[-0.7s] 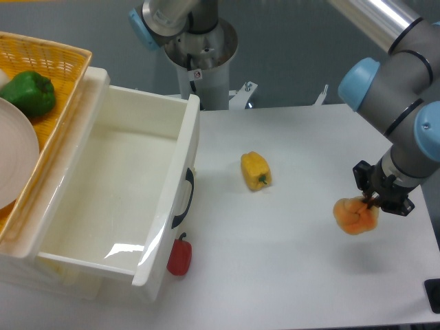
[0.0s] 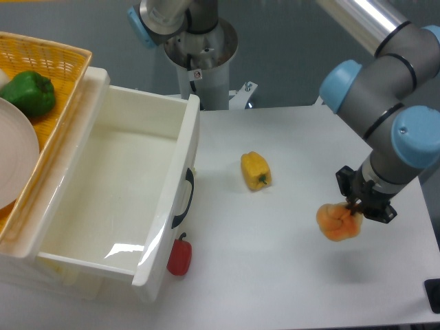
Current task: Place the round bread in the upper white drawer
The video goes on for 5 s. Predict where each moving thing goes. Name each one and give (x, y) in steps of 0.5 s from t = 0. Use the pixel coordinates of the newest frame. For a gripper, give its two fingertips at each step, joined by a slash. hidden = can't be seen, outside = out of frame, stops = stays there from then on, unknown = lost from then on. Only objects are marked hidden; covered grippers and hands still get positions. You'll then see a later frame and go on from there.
round bread roll: (339, 221) (298, 215) (252, 205) (198, 191) (144, 177) (131, 190) (140, 217) stops
gripper: (351, 214)/(350, 213) (320, 201)/(320, 201) (261, 189)/(261, 189) (182, 178)/(181, 177) (149, 169)/(142, 162) (150, 179)/(120, 144) (153, 180)/(120, 146) (212, 186)/(172, 159) (278, 180)/(234, 158) (339, 187)/(301, 163) (359, 208)/(326, 181)

